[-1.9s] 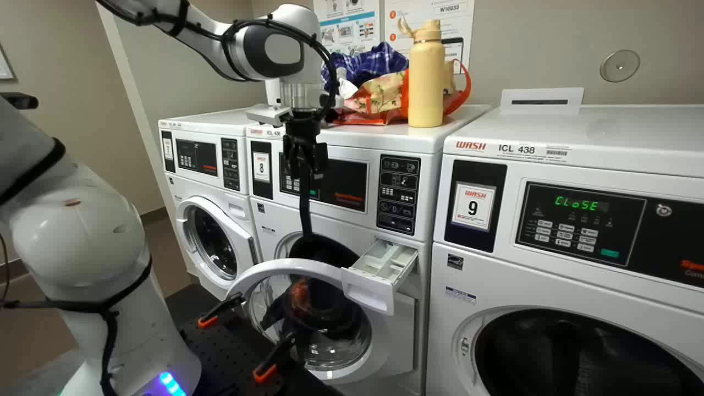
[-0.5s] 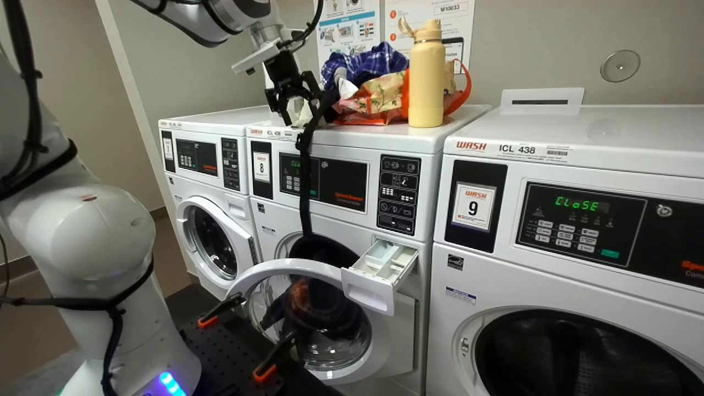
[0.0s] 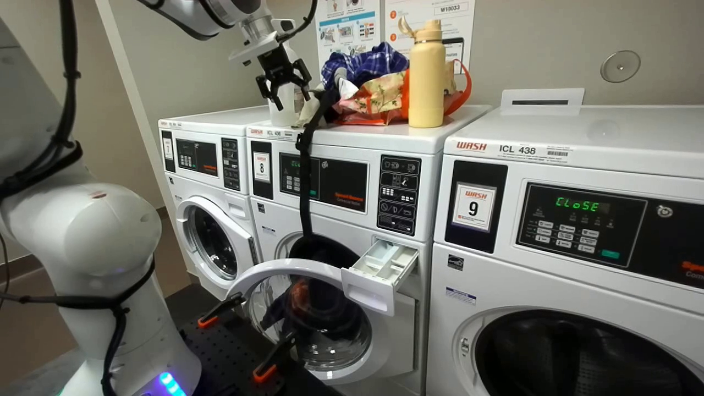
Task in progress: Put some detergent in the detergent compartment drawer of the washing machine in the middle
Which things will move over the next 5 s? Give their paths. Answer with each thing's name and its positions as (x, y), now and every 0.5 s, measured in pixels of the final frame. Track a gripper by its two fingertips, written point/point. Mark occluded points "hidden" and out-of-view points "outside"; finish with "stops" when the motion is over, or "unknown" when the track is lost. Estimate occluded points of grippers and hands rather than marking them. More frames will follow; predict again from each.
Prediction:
gripper: (308, 100)/(283, 109) (296, 90)/(268, 95) (294, 89)/(265, 92) (296, 80)/(268, 77) (291, 63)/(262, 55) (272, 63)/(246, 48) (276, 78)/(252, 64) (278, 80)/(254, 68) stops

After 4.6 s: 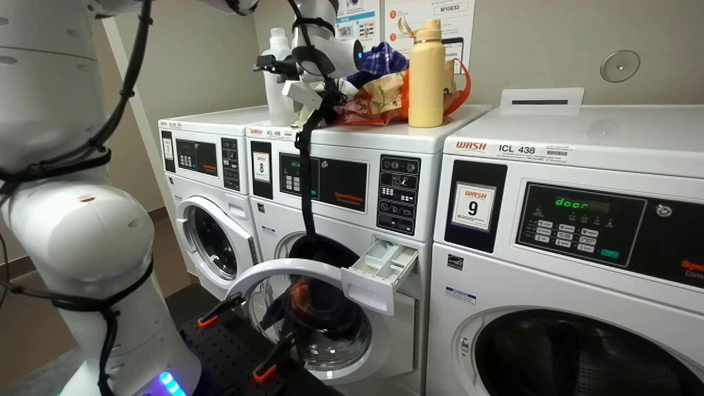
white detergent bottle: (284, 84) (283, 84) (283, 84) (281, 83) (280, 83) (278, 82) (278, 79) (280, 74) (281, 61) (283, 48) (288, 43)
gripper: (278, 80)/(256, 70) (275, 80)/(254, 70) (273, 77)/(252, 66) (268, 75)/(253, 66) (265, 74)/(259, 71) (265, 71)/(259, 68) (265, 69)/(258, 67) (263, 66)/(255, 65) (258, 55)/(251, 56) (256, 42)/(249, 44) (261, 26)/(254, 29)

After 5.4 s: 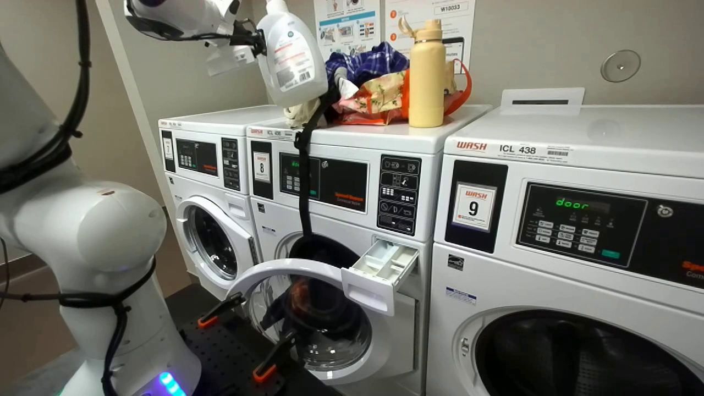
white detergent bottle: (292, 57) (293, 68) (297, 76) (304, 66) (287, 65) (278, 61) (289, 61) (304, 67) (319, 73) (331, 86) (340, 101)
black strap with buckle: (304, 160) (305, 160) (308, 160) (318, 160) stops
gripper: (267, 54)/(260, 56) (268, 62)/(261, 65) (275, 71)/(268, 73) (281, 60)/(275, 61) (266, 60)/(260, 62) (257, 53)/(252, 54) (271, 49)/(266, 50) (289, 39)/(284, 38) (301, 46)/(296, 43) (315, 61)/(310, 58) (326, 73)/(321, 67)

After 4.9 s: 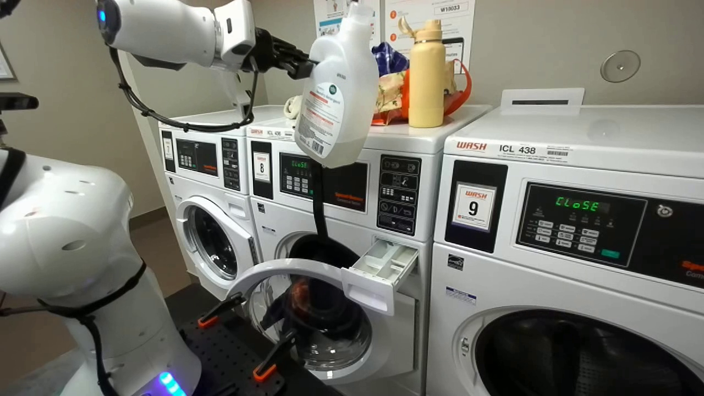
white detergent bottle: (338, 95) (347, 117) (348, 132) (348, 146) (348, 158) (345, 165) (342, 172) (342, 178) (342, 184) (337, 181) (332, 179)
gripper: (323, 69)/(317, 64) (335, 90)/(331, 83) (339, 112)/(335, 104) (339, 120)/(336, 110) (344, 128)/(342, 118) (340, 131)/(340, 120) (339, 141)/(339, 131) (343, 156)/(343, 146) stops

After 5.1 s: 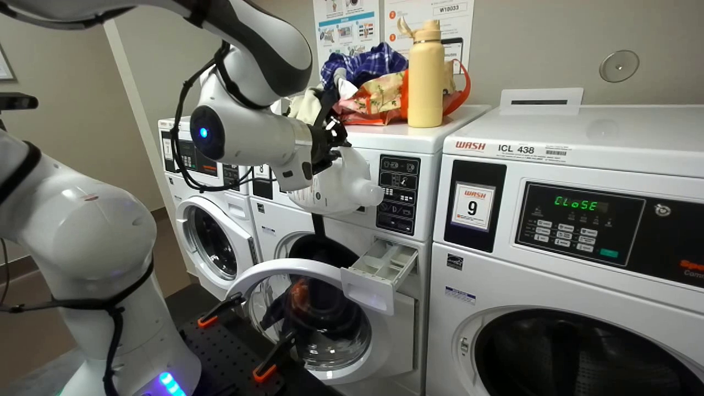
white detergent bottle: (331, 178) (325, 173) (316, 166) (317, 165) (323, 158) (327, 153) (329, 151) (329, 151) (327, 155) (325, 163) (320, 169)
gripper: (343, 155)/(347, 147) (337, 153)/(342, 145) (326, 146)/(331, 139) (328, 146)/(333, 139) (337, 145)/(343, 138) (343, 142)/(349, 136) (347, 141)/(354, 136) (347, 141)/(353, 135) (340, 139)/(346, 133) (336, 143)/(341, 134) (326, 145)/(328, 136)

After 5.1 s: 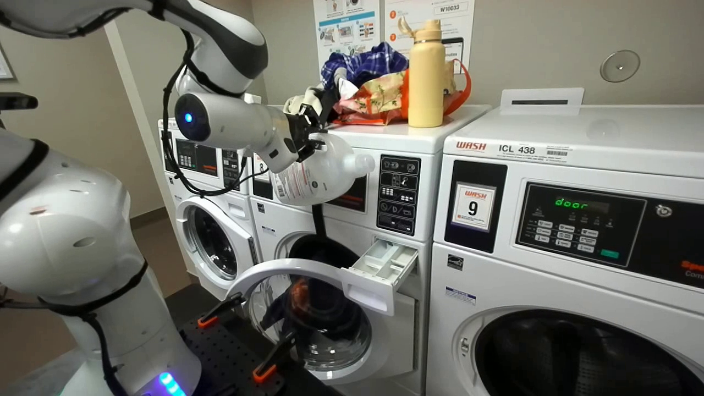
white detergent bottle: (318, 169) (302, 160) (300, 145) (306, 124) (318, 96) (332, 72) (352, 62) (378, 63) (381, 73) (381, 76) (389, 76)
gripper: (323, 143)/(324, 134) (303, 132)/(303, 122) (293, 115)/(292, 106) (297, 93)/(294, 83) (307, 64)/(304, 55) (317, 37)/(312, 29) (344, 23)/(338, 16) (362, 33)/(355, 28) (363, 49)/(356, 45) (360, 56)/(353, 53) (367, 59)/(360, 56)

